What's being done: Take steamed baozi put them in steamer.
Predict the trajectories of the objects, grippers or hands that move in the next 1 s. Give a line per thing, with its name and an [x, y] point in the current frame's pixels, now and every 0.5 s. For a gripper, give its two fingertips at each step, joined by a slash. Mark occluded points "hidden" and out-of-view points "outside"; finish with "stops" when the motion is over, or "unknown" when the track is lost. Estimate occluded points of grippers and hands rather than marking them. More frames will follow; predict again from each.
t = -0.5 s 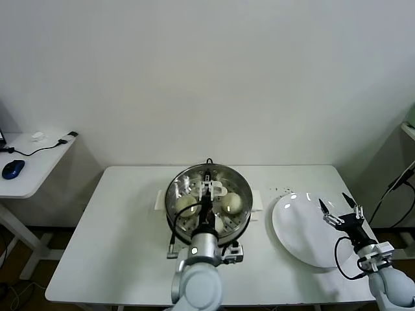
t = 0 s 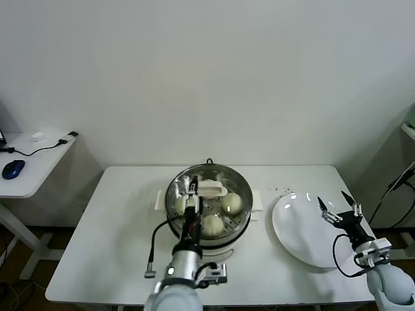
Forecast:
robot's left gripper: [194, 177]/[200, 197] [152, 170]/[173, 186] [97, 198]/[129, 202]
robot's right gripper: [346, 192]/[321, 198] [337, 195]/[313, 200] [332, 198]/[307, 203]

